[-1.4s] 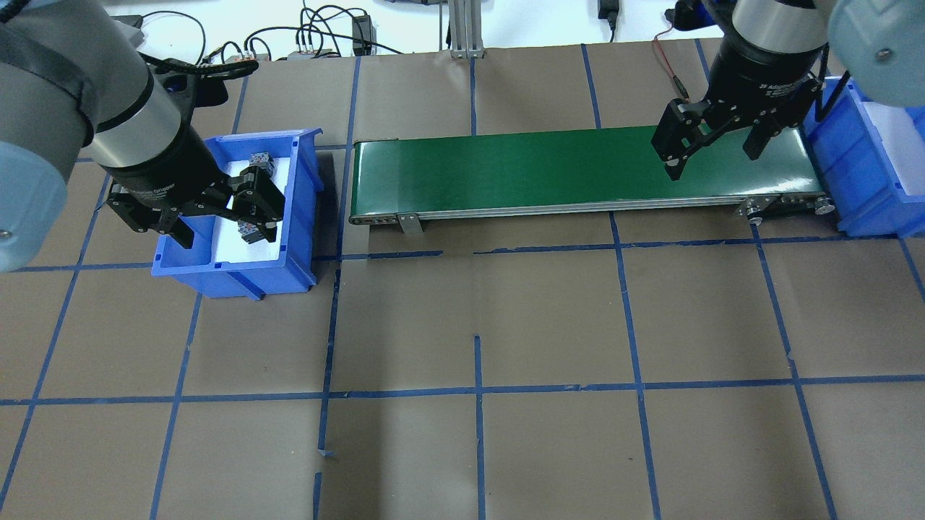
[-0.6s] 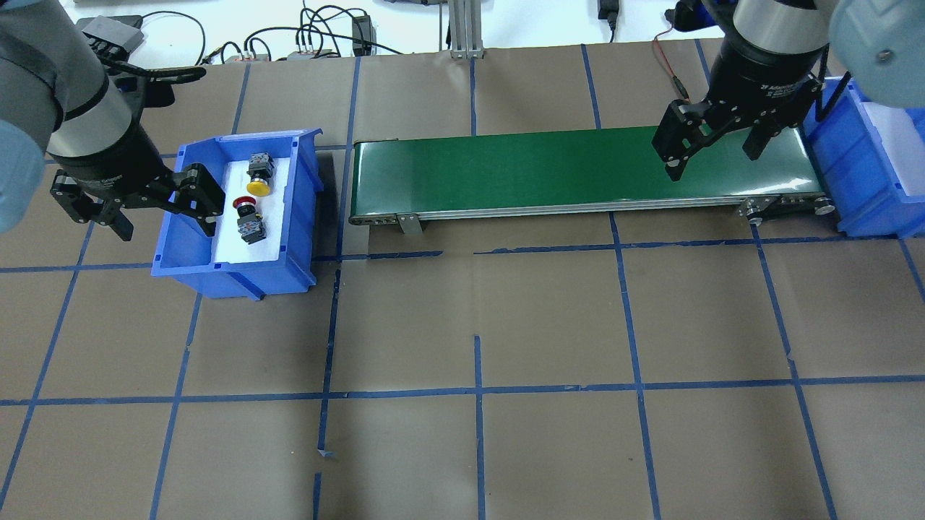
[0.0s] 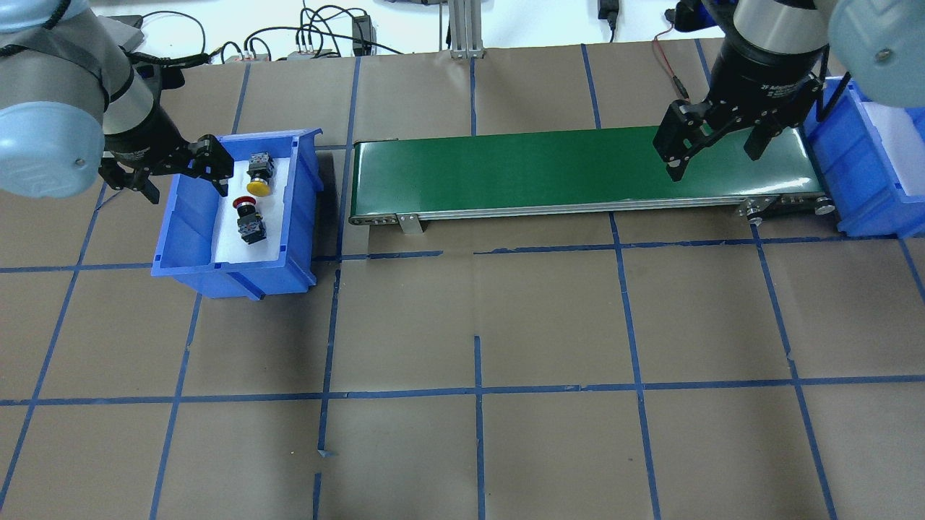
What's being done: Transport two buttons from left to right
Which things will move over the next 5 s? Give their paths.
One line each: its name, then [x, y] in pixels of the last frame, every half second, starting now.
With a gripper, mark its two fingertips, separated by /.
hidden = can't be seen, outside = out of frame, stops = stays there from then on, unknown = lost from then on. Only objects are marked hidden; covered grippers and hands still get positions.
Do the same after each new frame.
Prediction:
yellow push button: [260, 173] [260, 173] [260, 173] [260, 173] [260, 173] [259, 174] [248, 170] [227, 151] [273, 152] [331, 156] [378, 163]
robot's left gripper: [161, 200]/[224, 193] [189, 177]/[245, 170] [213, 179]/[264, 173] [222, 186]/[271, 181] [227, 182]/[275, 179] [233, 185]/[277, 181] [248, 183]/[265, 182] [227, 165]/[246, 163] [252, 151]/[273, 148] [331, 163]/[351, 159] [370, 171]/[388, 167]

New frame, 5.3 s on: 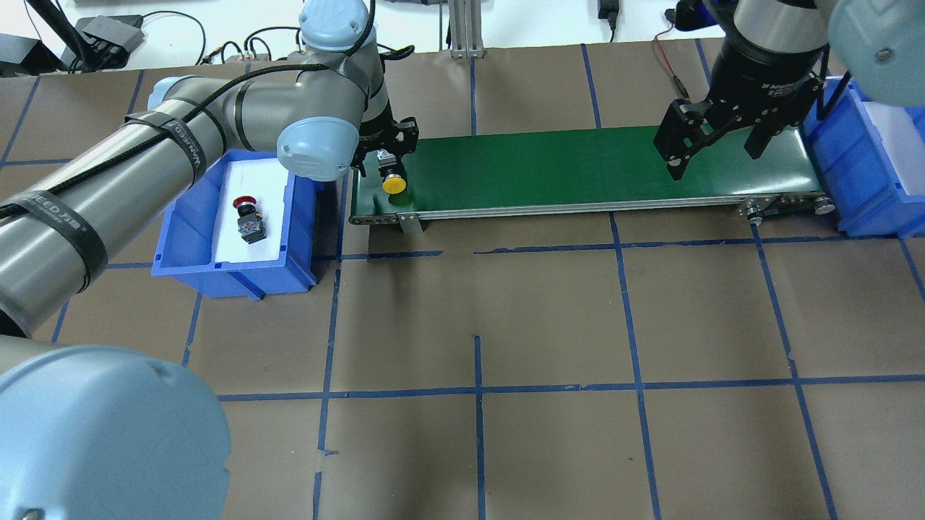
yellow push button: [390, 172] [398, 171] [405, 170] [413, 169] [420, 169] [428, 169] [436, 168] [444, 168] [452, 168] [458, 168] [466, 167]
red push button: [249, 220] [249, 220] [249, 220] [249, 220] [249, 220] [249, 220] [249, 220] [249, 220] [249, 220] [239, 210] [215, 182]
robot's left gripper: [366, 170]/[396, 163] [318, 141]/[370, 130] [206, 131]/[259, 126] [173, 181]/[226, 174] [180, 203]/[233, 194] [201, 211]/[250, 200] [215, 215]/[260, 205] [223, 219]/[267, 210] [232, 228]/[273, 220] [242, 228]/[264, 223] [211, 194]/[235, 189]
robot's right gripper: [675, 175]/[747, 156] [675, 175]/[747, 155] [675, 175]/[746, 156] [675, 175]/[746, 156] [675, 175]/[746, 156] [672, 175]/[744, 156] [664, 170]/[735, 152] [653, 166]/[723, 149] [617, 170]/[682, 150] [550, 172]/[606, 149] [519, 143]/[573, 130]

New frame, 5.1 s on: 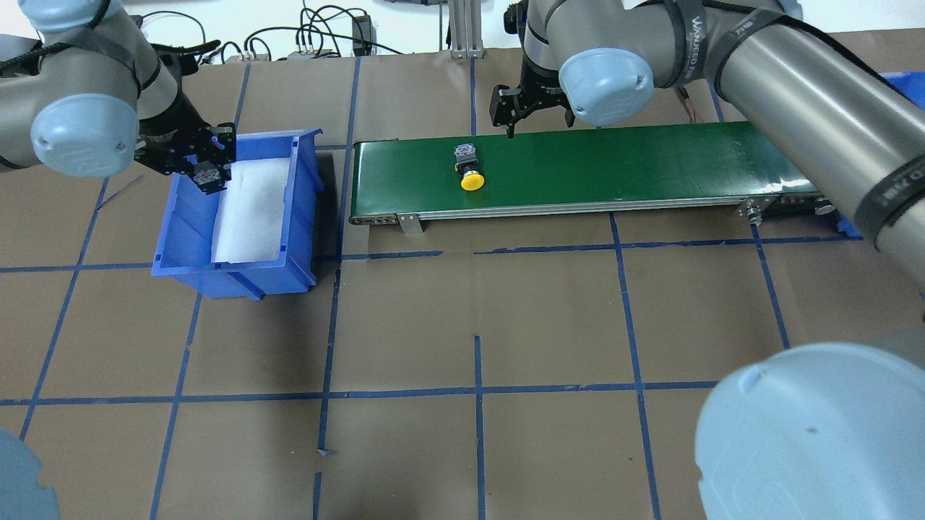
yellow push button: [468, 166] [477, 166] [485, 166] [492, 165] [500, 165] [511, 161] [573, 130] [681, 113] [805, 116] [877, 123] hidden
red push button: [205, 169] [256, 143] [297, 144] [337, 151] [377, 157] [381, 152] [389, 159] [397, 161] [405, 160] [413, 160] [422, 159]
robot's left gripper: [203, 180]/[229, 175] [244, 151]/[270, 145] [324, 163]/[348, 157] [364, 175]/[386, 170] [369, 170]/[391, 164] [373, 163]/[395, 157] [354, 153]/[399, 141] [306, 145]/[360, 134] [232, 154]/[294, 147] [193, 174]/[265, 166] [191, 185]/[265, 178]
robot's right gripper: [513, 135]/[567, 125] [493, 140]/[546, 134] [482, 155]/[532, 150] [475, 163]/[524, 157] [482, 164]/[524, 158] [497, 161]/[518, 157] [550, 130]/[571, 125] [658, 108]/[681, 102] [786, 111]/[810, 103] [887, 130]/[911, 122] outside

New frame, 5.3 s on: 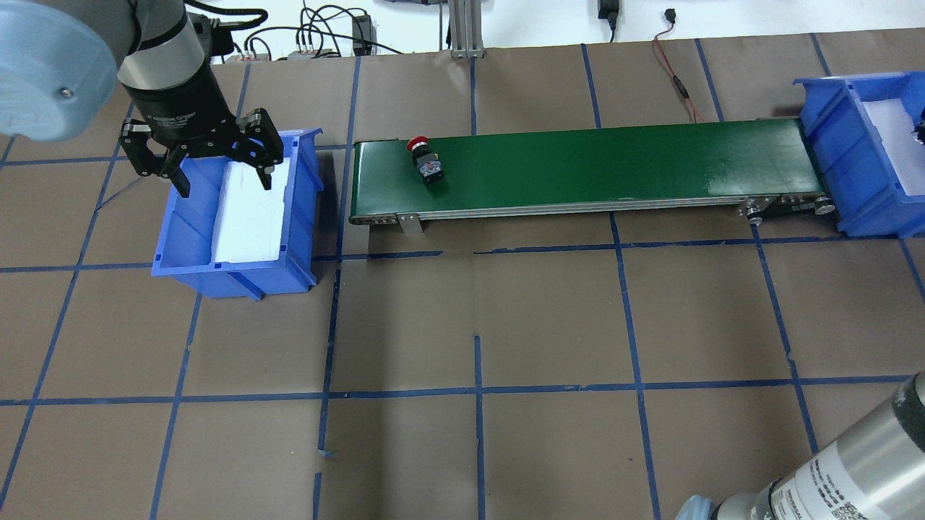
yellow push button: hidden [920, 155] [913, 170] [909, 174] [906, 176] [906, 176] [906, 176] [906, 176] [906, 176] [906, 176] hidden
red push button: [426, 159] [433, 159] [441, 159] [448, 158] [456, 157] [464, 157] [473, 157] [480, 157] [488, 157] [496, 156] [504, 156]
robot's right gripper: outside [907, 152]/outside [899, 164]/[920, 160] [892, 170]/[915, 166] [889, 168]/outside [910, 136]/outside [866, 79]/[911, 64] [728, 79]/[769, 61] [623, 117]/[667, 103] [556, 132]/[605, 128] [515, 146]/[560, 144]

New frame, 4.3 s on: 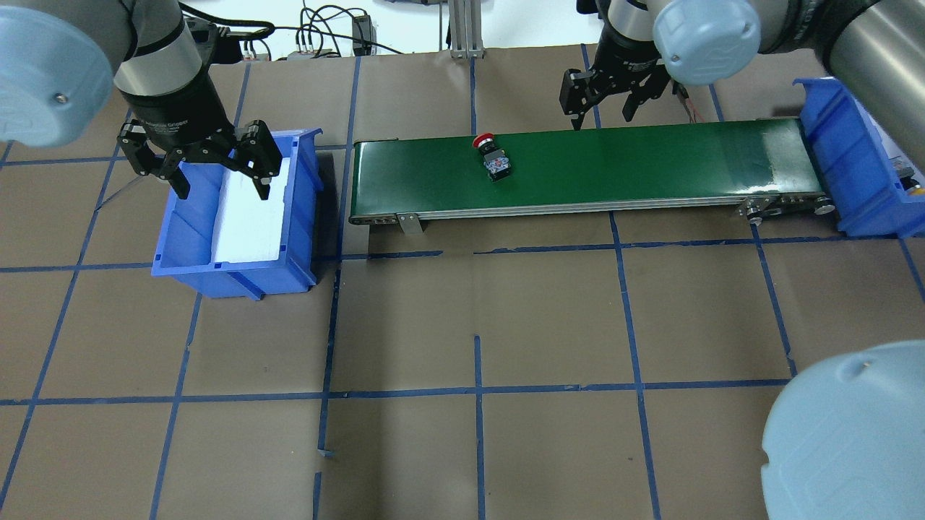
red push button: [493, 156] [500, 156] [508, 156] [516, 156] [525, 155] [542, 146] [632, 119] [757, 108] [871, 106] [919, 93] [915, 101]
robot's right gripper: [581, 127]/[627, 118] [527, 140]/[574, 138] [510, 149]/[556, 146] [508, 151]/[556, 147] [510, 158]/[553, 153] [528, 153]/[552, 150] [608, 122]/[629, 117] [743, 111]/[765, 104] [874, 115]/[896, 107] [918, 97]/outside [911, 103]/outside

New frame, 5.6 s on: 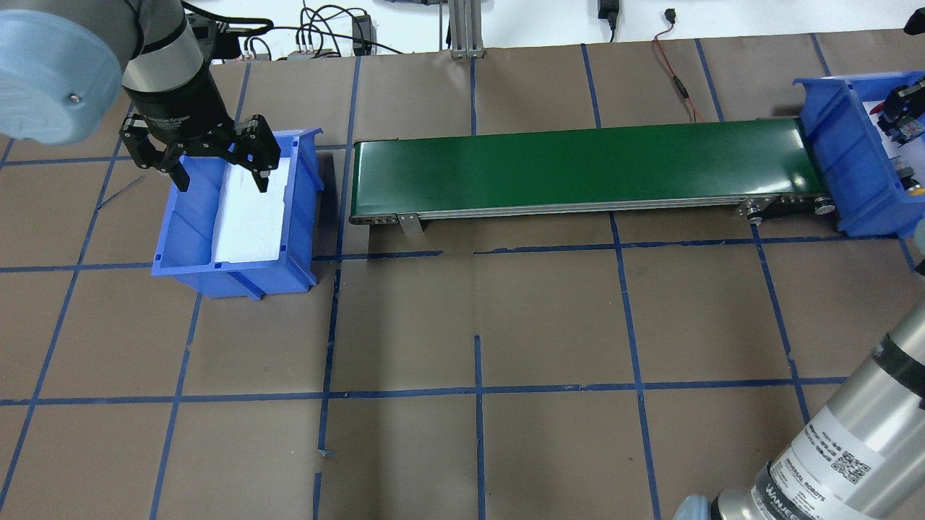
robot's right gripper: [888, 125]/[908, 120] [879, 130]/[899, 124] [872, 129]/[894, 123] [888, 113]/[911, 106] [901, 78]/outside [791, 34]/[835, 17] [686, 55]/[738, 42] [663, 108]/[724, 95] [687, 150]/[758, 139] [668, 160]/[740, 146] [660, 161]/[731, 146]

